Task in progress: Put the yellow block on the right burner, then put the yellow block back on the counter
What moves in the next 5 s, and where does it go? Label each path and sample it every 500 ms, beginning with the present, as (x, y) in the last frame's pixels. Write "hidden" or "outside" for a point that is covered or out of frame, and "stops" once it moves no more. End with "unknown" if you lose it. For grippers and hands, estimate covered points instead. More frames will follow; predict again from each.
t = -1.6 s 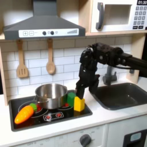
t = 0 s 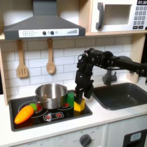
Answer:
yellow block: (79, 104) (79, 104) (79, 104) (78, 105) (77, 105) (76, 105) (76, 105) (75, 101) (76, 97) (77, 99) (78, 100)
gripper: (83, 98) (82, 100) (81, 101) (80, 103) (78, 104) (78, 105) (78, 105) (78, 99) (78, 96) (77, 97) (81, 99)

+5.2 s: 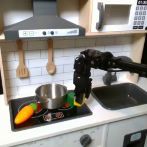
yellow block: (79, 99) (84, 98) (87, 98) (90, 99) (93, 100) (94, 101) (94, 102) (93, 103) (93, 103) (93, 104) (95, 104)
gripper: (82, 98) (87, 97) (90, 97) (93, 99) (95, 99) (96, 100) (96, 102) (96, 103) (95, 104) (96, 104) (98, 104)

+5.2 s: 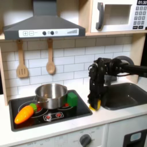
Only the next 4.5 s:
gripper: (98, 104) (98, 105) (96, 104) (96, 100) (97, 99) (94, 97) (89, 95) stops

